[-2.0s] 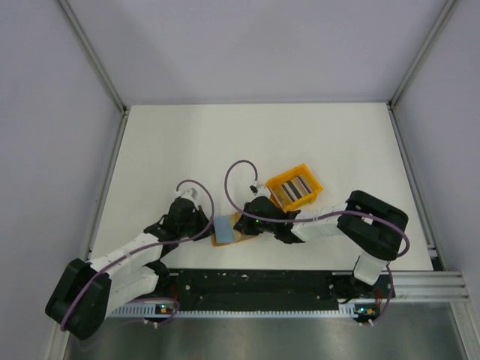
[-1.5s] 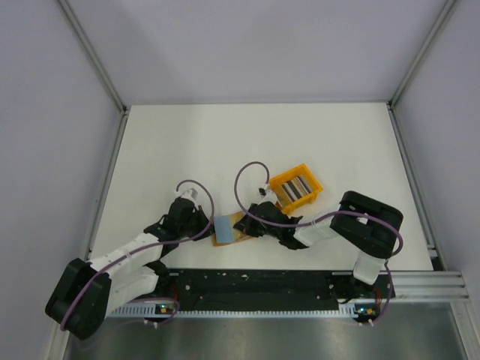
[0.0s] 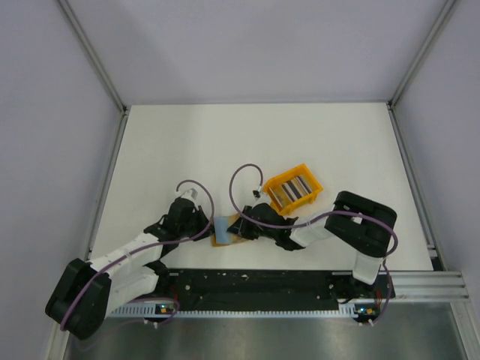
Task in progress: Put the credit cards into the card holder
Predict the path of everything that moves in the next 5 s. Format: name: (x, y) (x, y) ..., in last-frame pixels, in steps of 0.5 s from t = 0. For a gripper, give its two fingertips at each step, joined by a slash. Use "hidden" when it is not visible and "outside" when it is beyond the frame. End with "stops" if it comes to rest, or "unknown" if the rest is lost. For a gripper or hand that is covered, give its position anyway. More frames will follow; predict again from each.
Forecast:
robot's right gripper: (228, 230)/(230, 230) (234, 228)/(241, 228) (241, 227)/(244, 227) (243, 227)/(243, 227) (243, 228)/(243, 228) (240, 226)/(240, 226) (238, 226)/(238, 226) (237, 224)/(237, 224) (235, 227)/(235, 227) (232, 225)/(240, 225) (230, 226)/(240, 225)

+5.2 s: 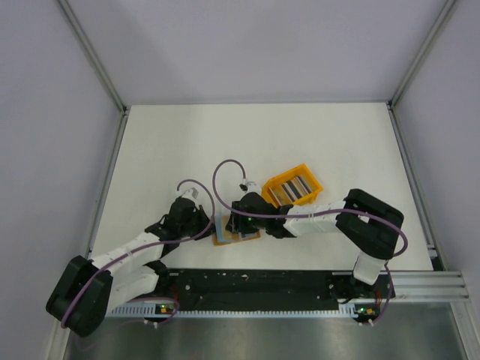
yellow plastic card bin: (294, 188) (294, 188) (294, 188) (293, 189) (291, 192) (289, 194) stops
silver credit card: (288, 192) (288, 192) (288, 192) (287, 193) (283, 195) (280, 198) (280, 198) (280, 198) (279, 199) (277, 199) (273, 197)
robot's right gripper: (227, 228)/(236, 227) (226, 228)/(233, 227) (225, 228)/(231, 227) (231, 223)/(240, 221) (267, 182)/(279, 182) (272, 193)/(283, 193) (266, 199)/(276, 199) (266, 199)/(273, 199) (268, 199)/(272, 199) (270, 197)/(271, 197) (272, 194)/(273, 194)

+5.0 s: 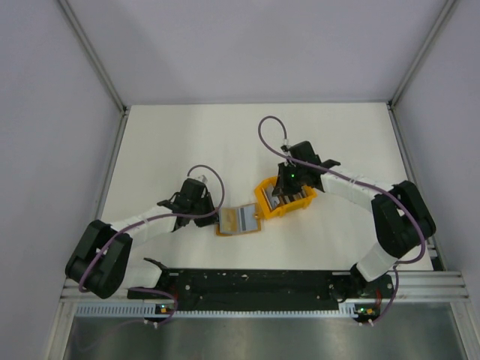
silver credit card: (272, 197) (273, 197) (274, 196) (266, 195) (240, 199) (227, 209) (223, 211) (221, 208) (220, 206) (221, 212) (221, 213)
robot's right gripper: (273, 194)/(274, 194) (274, 197)/(274, 197) (272, 198)/(272, 198) (280, 183)/(280, 183) (244, 197)/(244, 197) (225, 208)/(225, 208) (222, 209)/(222, 209) (221, 209)/(221, 209) (221, 202)/(221, 202) (223, 210)/(223, 210) (222, 211)/(222, 211)

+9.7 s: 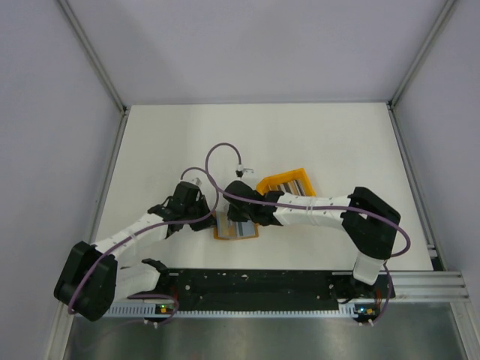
orange card holder with clear sleeves: (236, 225) (236, 225) (236, 225) (236, 225) (236, 225) (236, 224) (236, 224) (236, 222) (236, 217) stops
silver credit card: (223, 219) (221, 212) (221, 212) (221, 213) (222, 214) (222, 215) (222, 216) (224, 212) (230, 206) (235, 203) (236, 202)
robot's left gripper: (218, 224)/(218, 224) (218, 224)/(218, 224) (218, 224)/(218, 224) (218, 224)/(218, 224) (218, 223)/(218, 223) (217, 223)/(217, 223) (218, 223)/(218, 223) (218, 221)/(218, 221) (222, 212)/(222, 212) stops
robot's right gripper: (229, 214)/(229, 214) (222, 211)/(222, 211) (221, 211)/(221, 211) (222, 211)/(222, 211) (222, 211)/(222, 211) (223, 214)/(223, 214) (226, 211)/(226, 211) (222, 210)/(222, 210) (242, 197)/(242, 197) stops

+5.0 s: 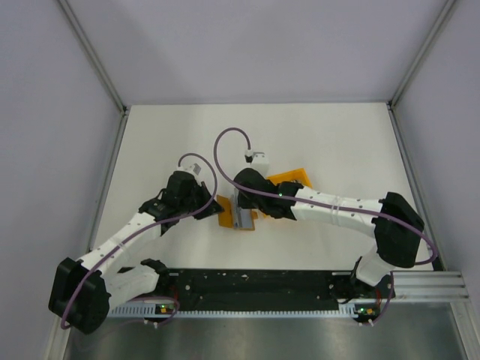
orange card holder with clear sleeves: (236, 214) (236, 214) (238, 223) stops
silver credit card: (236, 202) (233, 202) (227, 210) (240, 217) (244, 221) stops
robot's left gripper: (223, 209)/(223, 209) (223, 209)/(223, 209) (220, 221)/(220, 221) stops
robot's right gripper: (239, 197)/(239, 197) (235, 198)/(235, 198) (228, 208)/(228, 208) (240, 216)/(240, 216) (244, 221)/(244, 221) (242, 220)/(242, 220) (243, 220)/(243, 220) (246, 217)/(246, 217) (244, 218)/(244, 218) stops

